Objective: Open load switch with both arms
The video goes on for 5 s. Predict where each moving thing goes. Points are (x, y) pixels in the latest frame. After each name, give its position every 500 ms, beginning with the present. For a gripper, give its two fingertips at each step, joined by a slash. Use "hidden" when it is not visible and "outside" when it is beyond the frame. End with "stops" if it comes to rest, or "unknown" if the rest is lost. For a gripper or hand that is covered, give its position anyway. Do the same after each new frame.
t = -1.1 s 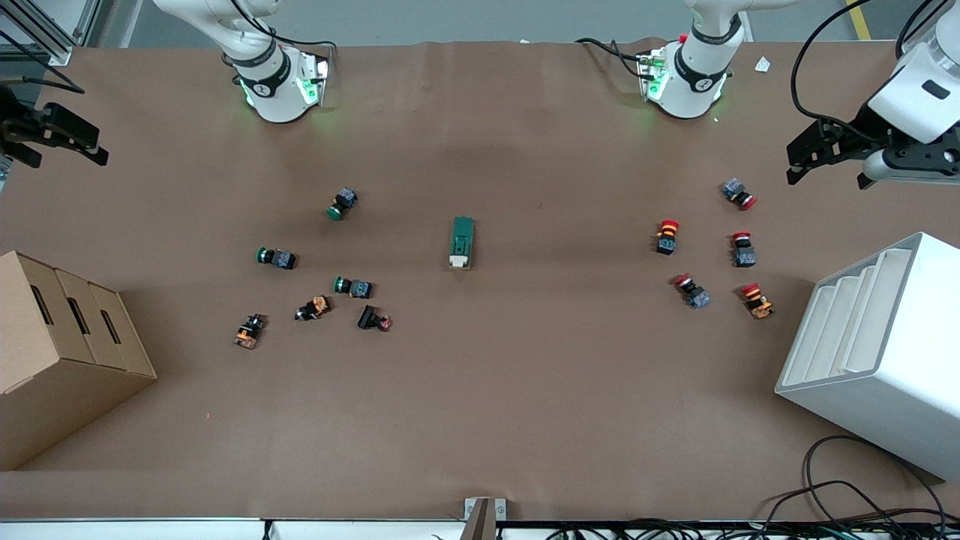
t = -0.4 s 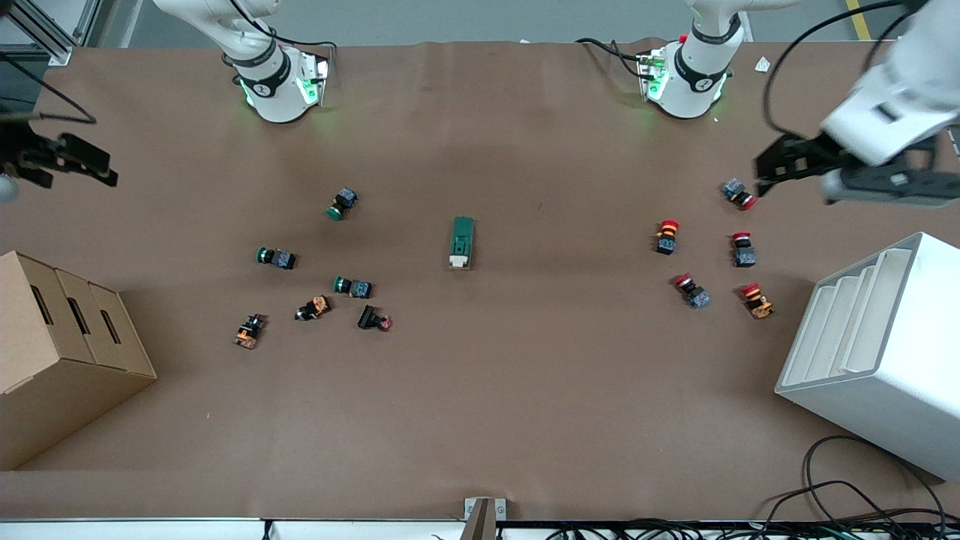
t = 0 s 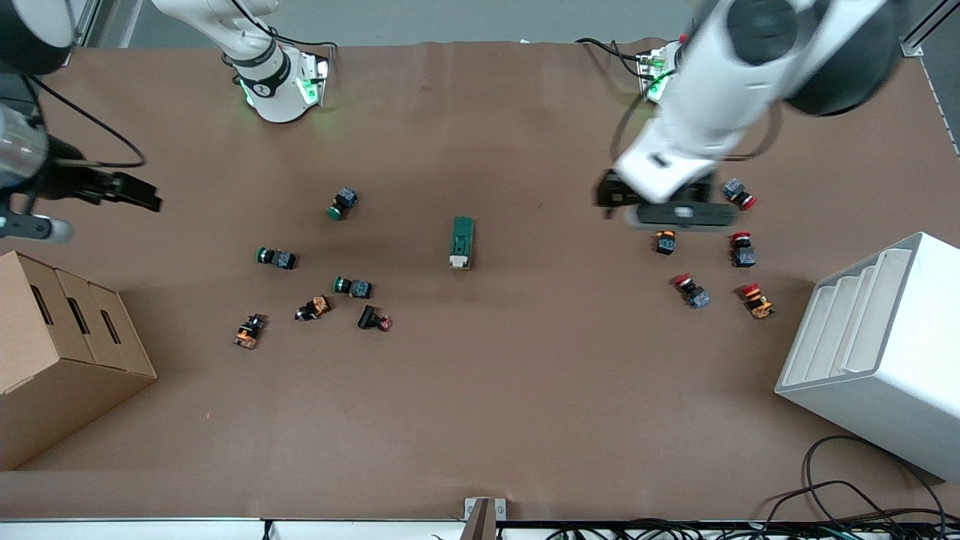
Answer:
white load switch lever: (459, 261) (459, 261) (459, 261) (459, 261) hidden hidden hidden hidden hidden hidden (461, 228)
robot's left gripper: (609, 215)/(666, 217) (501, 215)/(549, 211) (463, 209)/(504, 200) (453, 223)/(489, 215) (441, 211)/(477, 207) (443, 217)/(479, 215) stops
robot's right gripper: (103, 200)/(158, 206) (251, 207)/(293, 233) (367, 222)/(394, 259) (427, 235)/(443, 274) (445, 232)/(457, 269) (446, 222)/(458, 259) (441, 210)/(453, 247) (441, 203)/(454, 240) (447, 193)/(461, 228) (445, 198)/(460, 233) (360, 244)/(393, 274)

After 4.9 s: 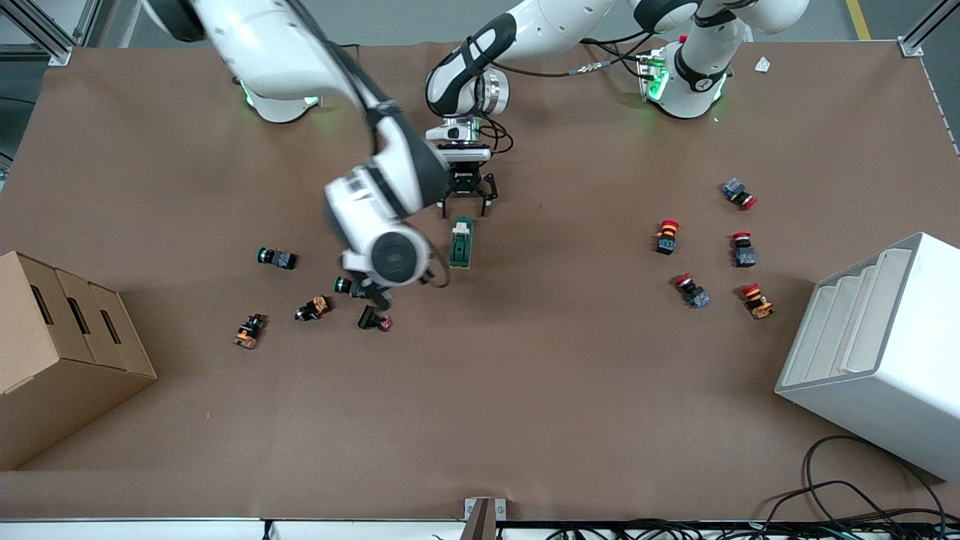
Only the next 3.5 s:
robot's left gripper: (446, 218)/(482, 217) (437, 206)/(475, 201) (450, 207)/(494, 193) (553, 255)/(605, 236) (682, 256)/(744, 243) (784, 214)/(854, 212) (804, 187)/(871, 188) (795, 173)/(862, 175)
robot's right gripper: (390, 233)/(418, 265) (264, 273)/(310, 289) (147, 288)/(201, 288) (96, 270)/(152, 270) (89, 267)/(147, 267) (80, 249)/(139, 249) (68, 226)/(127, 225) (66, 186)/(126, 185)

